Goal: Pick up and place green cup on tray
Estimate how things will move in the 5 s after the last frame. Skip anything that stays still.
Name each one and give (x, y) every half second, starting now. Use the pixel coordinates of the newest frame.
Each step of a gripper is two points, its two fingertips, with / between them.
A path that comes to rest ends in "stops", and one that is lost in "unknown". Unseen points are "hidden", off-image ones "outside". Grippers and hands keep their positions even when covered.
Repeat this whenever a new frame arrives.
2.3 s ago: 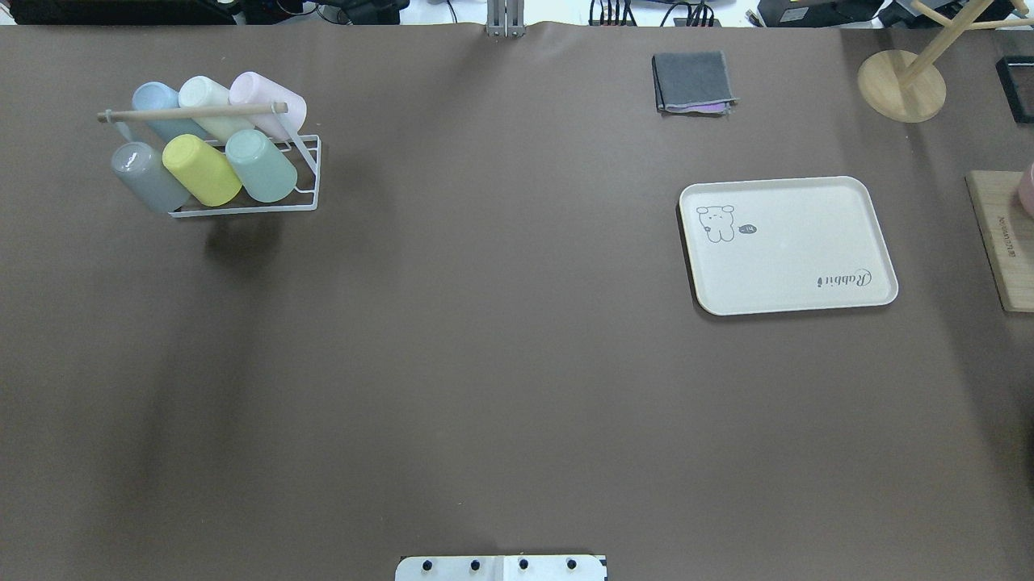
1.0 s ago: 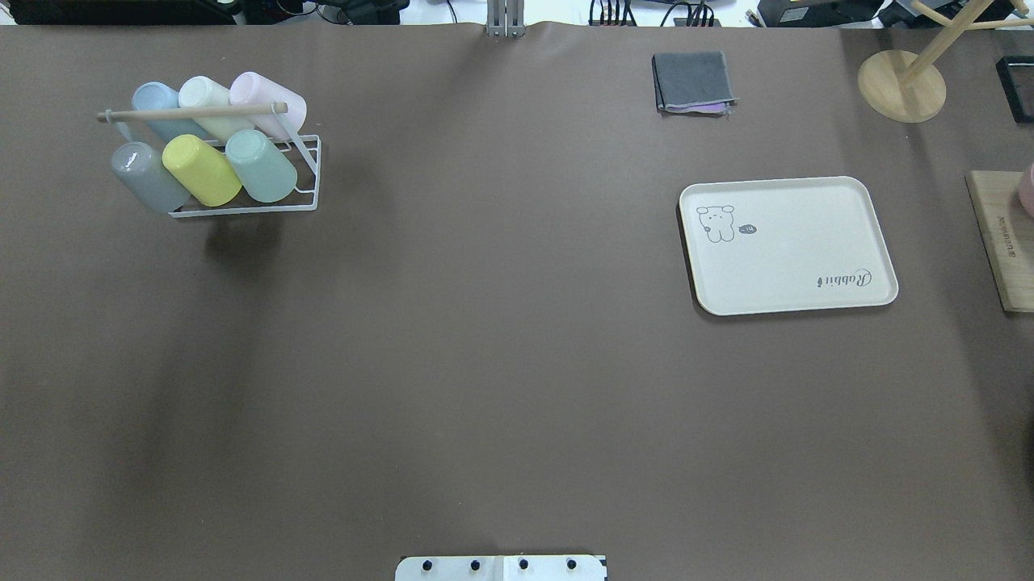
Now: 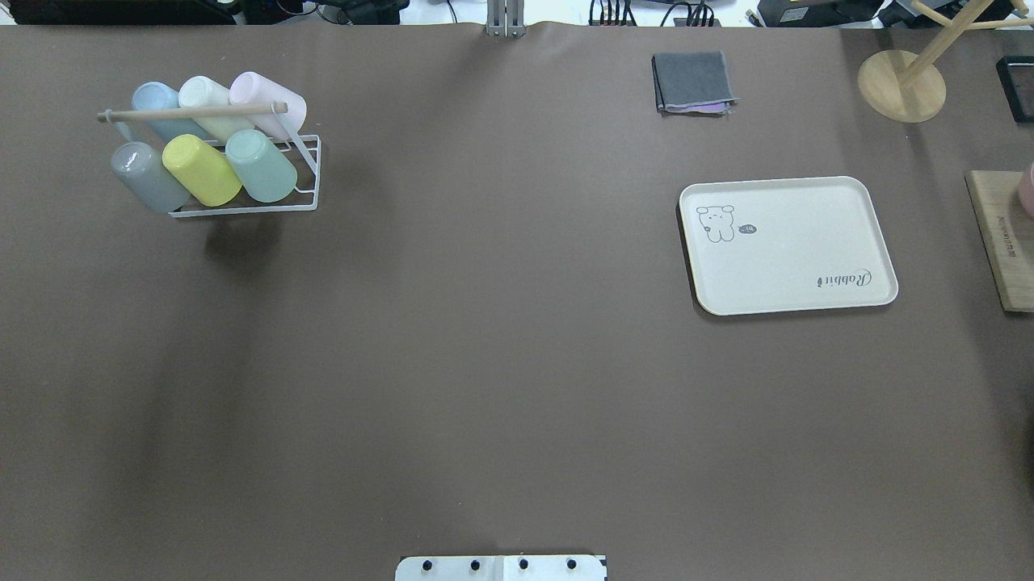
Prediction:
robot's left gripper: outside outside outside outside outside outside/(9, 125) (39, 161)/(118, 172) (111, 203)/(184, 222) (186, 218)/(251, 248) (243, 261)/(297, 306) (285, 239)/(311, 309)
robot's right gripper: outside outside outside (1017, 236)/outside (922, 220)/(974, 225) (886, 225)/(936, 225) (876, 231)/(924, 230) (872, 232)/(912, 230) (869, 231)/(898, 230) (867, 232)/(888, 231) (867, 234)/(882, 233)

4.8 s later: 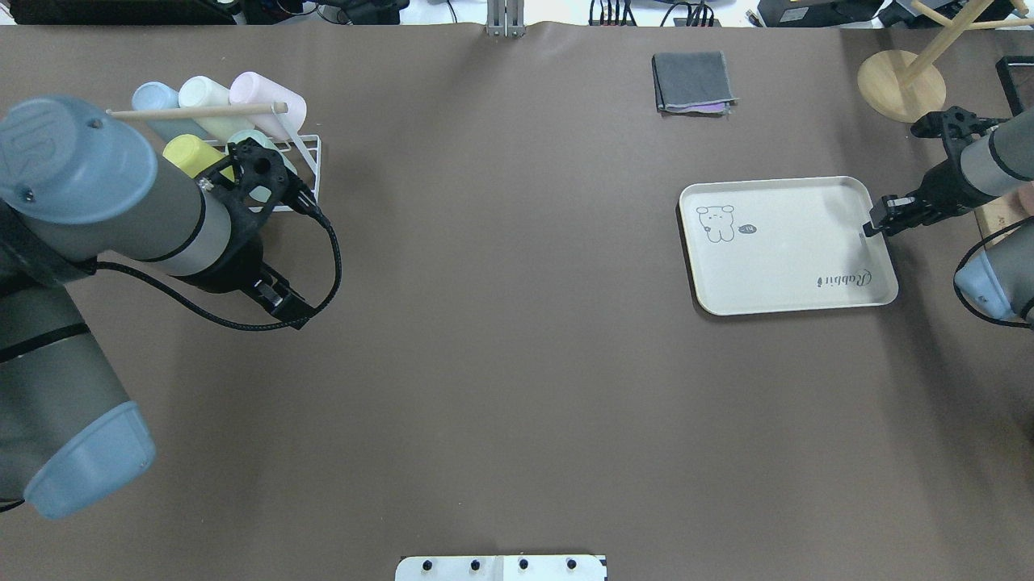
white rabbit tray: (787, 245) (786, 246) (780, 246) (753, 236) (668, 216) (596, 231) (525, 258) (500, 263) (507, 261) (513, 255) (516, 257)
robot's left gripper: (269, 252)/(311, 313) (294, 210)/(290, 281) (298, 182)/(265, 240) (289, 171)/(233, 209) (277, 172)/(216, 202) (283, 175)/(221, 200) (282, 178)/(222, 202) (289, 170)/(229, 192) (290, 158)/(228, 178) (292, 149)/(230, 169) (286, 143)/(227, 162)
robot's right gripper: (867, 233)/(884, 232) (869, 234)/(879, 234) (866, 228)/(868, 228) (833, 212)/(835, 212) (745, 213)/(747, 214) (643, 253)/(646, 253) (609, 247)/(612, 246) (597, 241)/(600, 241) (603, 243)/(606, 243) (611, 245)/(614, 246) (616, 248)/(618, 248)

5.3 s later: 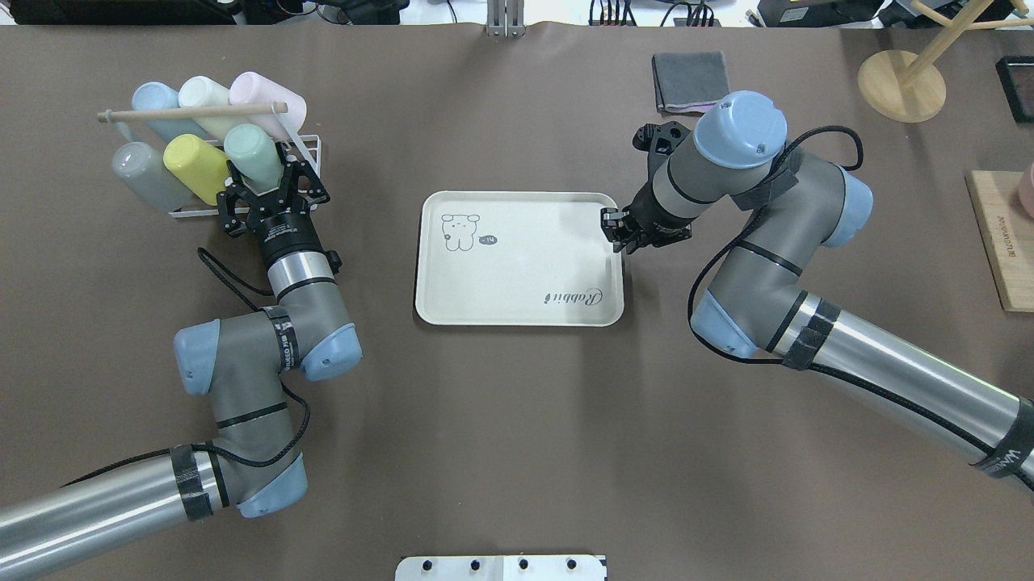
green cup: (255, 158) (245, 138) (240, 125) (218, 101) (255, 85) (340, 114) (444, 167) (513, 213) (543, 240) (554, 239) (544, 234)
robot's left gripper: (276, 138)/(231, 153) (265, 115)/(219, 131) (264, 102)/(215, 117) (241, 74)/(187, 92) (264, 51)/(216, 74) (346, 82)/(331, 122) (436, 145)/(450, 188) (498, 198)/(519, 239) (535, 232)/(557, 272) (542, 231)/(566, 268) (526, 225)/(551, 258)
robot's right gripper: (619, 247)/(626, 248) (644, 219)/(685, 224) (752, 186)/(811, 178) (951, 188)/(1019, 170) outside outside outside outside outside stops

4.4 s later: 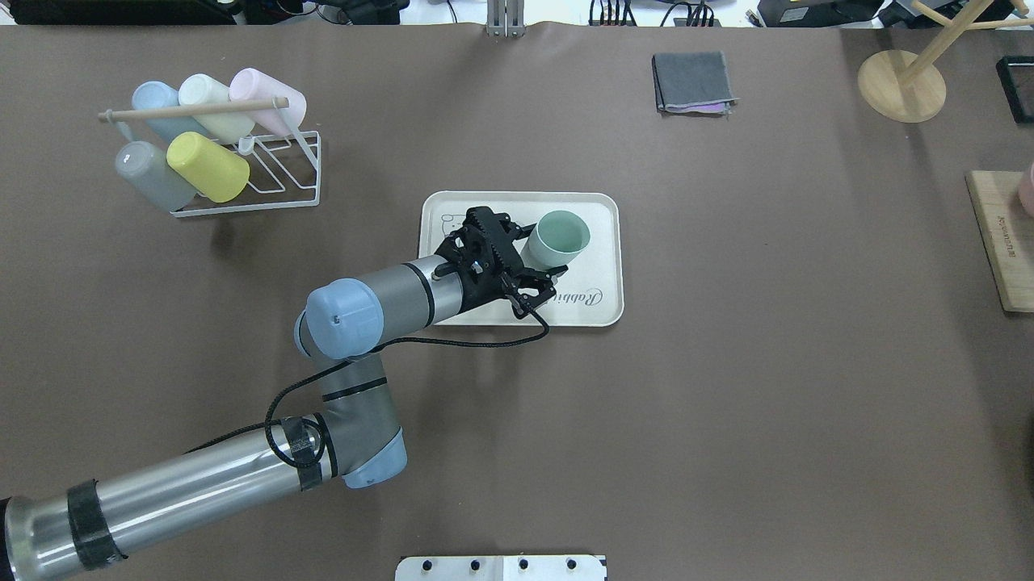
green cup: (556, 240) (546, 235) (538, 232) (541, 241) (539, 252) (528, 261) stops
robot's left gripper: (544, 232)/(566, 271) (527, 226)/(552, 259) (527, 229)/(553, 262) (532, 234)/(556, 268) (531, 233)/(558, 272) (528, 228)/(560, 277) (529, 223)/(562, 273) (531, 167)/(568, 217) (514, 32)/(563, 81) outside outside

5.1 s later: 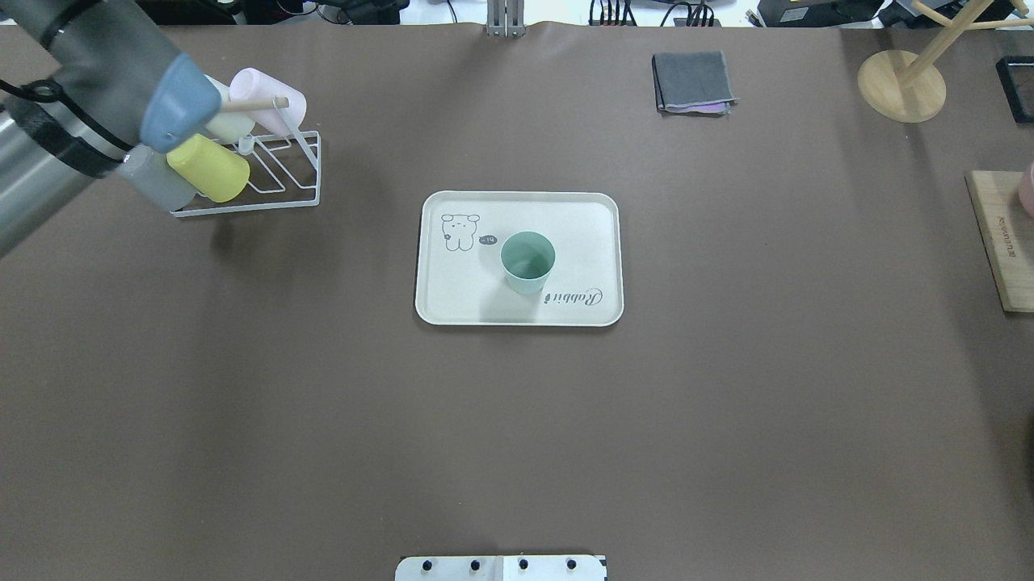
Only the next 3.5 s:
robot's left gripper: outside outside/(46, 4) outside outside outside outside stops

